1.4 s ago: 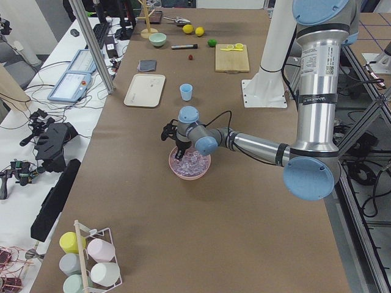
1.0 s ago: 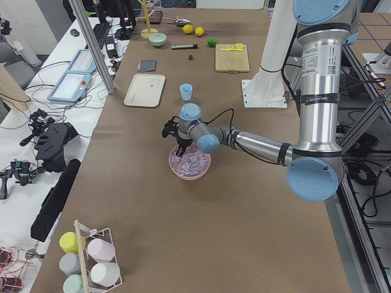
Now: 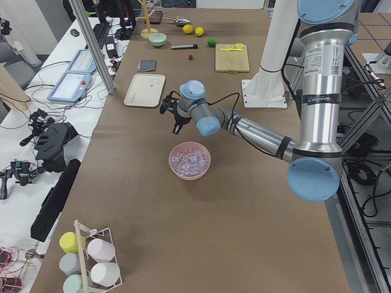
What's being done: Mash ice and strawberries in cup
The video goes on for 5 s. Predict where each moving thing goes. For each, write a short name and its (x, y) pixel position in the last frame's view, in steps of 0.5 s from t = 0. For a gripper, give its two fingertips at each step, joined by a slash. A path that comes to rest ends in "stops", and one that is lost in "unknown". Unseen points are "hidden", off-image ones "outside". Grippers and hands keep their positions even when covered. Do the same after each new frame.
clear ice cube: (175, 133) (181, 115) (186, 98) (190, 85) (189, 88) hidden hidden hidden hidden hidden hidden
robot's left gripper: (176, 132)/(178, 128) (180, 99)/(181, 95) (188, 84)/(189, 81) (190, 84)/(191, 81) (189, 87)/(190, 84) (187, 89)/(188, 84) (185, 91)/(188, 79) (187, 109)/(189, 97) (189, 134)/(188, 120) (188, 156)/(187, 141) (189, 160)/(187, 146)

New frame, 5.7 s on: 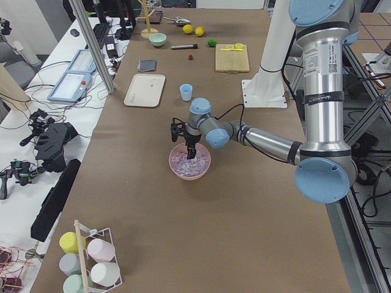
clear ice cube: (194, 165) (194, 165) (194, 165) (194, 165) (194, 164) (191, 161) (183, 144) (171, 115) (179, 98) (187, 86) (189, 87)
robot's left gripper: (189, 159)/(187, 146) (191, 161)/(189, 148) (193, 163)/(191, 151) (193, 166)/(192, 154) (193, 166)/(192, 156) (191, 161)/(191, 154) (178, 156)/(178, 149) (167, 117)/(167, 109) (178, 88)/(178, 81) (186, 87)/(187, 81) (188, 88)/(188, 82)

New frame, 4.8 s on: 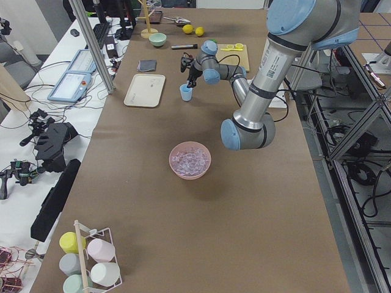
red strawberry: (191, 57) (191, 57) (191, 57) hidden hidden hidden (191, 57) (191, 57) (191, 57) (186, 57) (177, 55)
robot's left gripper: (188, 88)/(188, 82) (188, 89)/(188, 83) (186, 90)/(186, 81) (176, 93)/(177, 81) (161, 115)/(164, 101) (150, 139)/(153, 124) (149, 138)/(152, 123) (149, 137)/(153, 122) (149, 137)/(152, 122) (149, 138)/(152, 123) (149, 141)/(152, 126)
robot's right gripper: (189, 6)/(191, 3) (189, 6)/(190, 3) (188, 6)/(190, 2) (183, 6)/(184, 2) (177, 16)/(178, 12) (183, 37)/(183, 32) (188, 52)/(186, 47) (190, 57)/(188, 52) (190, 58)/(188, 53) (189, 58)/(188, 56) (177, 55)/(176, 53)

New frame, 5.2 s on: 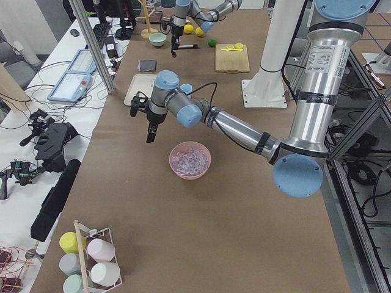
red strawberry: (174, 55) (177, 67) (179, 79) (181, 88) (182, 88) (183, 88) (184, 88) stops
robot's left gripper: (149, 142)/(151, 127) (148, 146)/(150, 131) (147, 149)/(149, 134) (146, 150)/(148, 135) (144, 150)/(146, 134) (143, 148)/(145, 133) (143, 148)/(145, 133) (143, 149)/(145, 133) (143, 149)/(145, 133) (142, 147)/(145, 132) (143, 145)/(146, 131)
robot's right gripper: (173, 55)/(172, 54) (176, 69)/(176, 67) (181, 81)/(180, 80) (180, 88)/(179, 86) (181, 88)/(180, 86) (182, 87)/(181, 85) (183, 86)/(182, 84) (185, 86)/(183, 82) (175, 67)/(174, 60) (170, 44)/(169, 37) (174, 44)/(173, 37)

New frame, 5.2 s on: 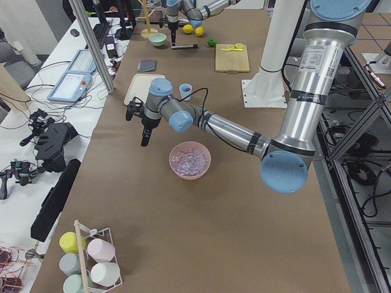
steel muddler with black tip: (185, 46) (185, 46) (185, 46) (185, 46) (182, 44) (180, 42) (174, 36) (170, 32) (171, 38) (172, 42) (175, 49)
robot's left gripper: (143, 146)/(147, 131) (143, 146)/(147, 131) (143, 146)/(147, 132) (143, 146)/(147, 132) (143, 146)/(146, 132) (143, 148)/(147, 133) (143, 148)/(147, 134) (143, 149)/(146, 134) (140, 149)/(143, 134) (147, 161)/(148, 145) (161, 168)/(160, 154)
robot's right gripper: (174, 46)/(174, 40) (175, 49)/(175, 43) (176, 51)/(176, 44) (177, 51)/(177, 46) (177, 51)/(177, 47) (171, 45)/(171, 43) (164, 38)/(163, 36) (159, 32)/(158, 31) (161, 36)/(160, 35) (163, 40)/(161, 39) (165, 40)/(163, 39)

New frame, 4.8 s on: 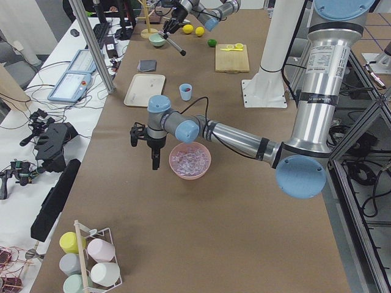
steel muddler with black tip: (172, 43) (180, 56) (177, 63) (174, 68) (175, 70) (176, 73) (179, 74) (180, 76) (179, 77) stops
robot's left gripper: (155, 169)/(155, 154) (164, 166)/(162, 152) (165, 165)/(162, 151) (165, 166)/(162, 152) (165, 168)/(162, 154) (165, 171)/(162, 157) stops
robot's right gripper: (163, 38)/(161, 38) (171, 51)/(169, 50) (168, 56)/(167, 55) (165, 62)/(164, 60) (165, 62)/(163, 61) (169, 69)/(167, 67) (173, 74)/(171, 72) (170, 65)/(168, 63) (168, 65)/(166, 63) (168, 72)/(167, 70) (170, 75)/(168, 73)

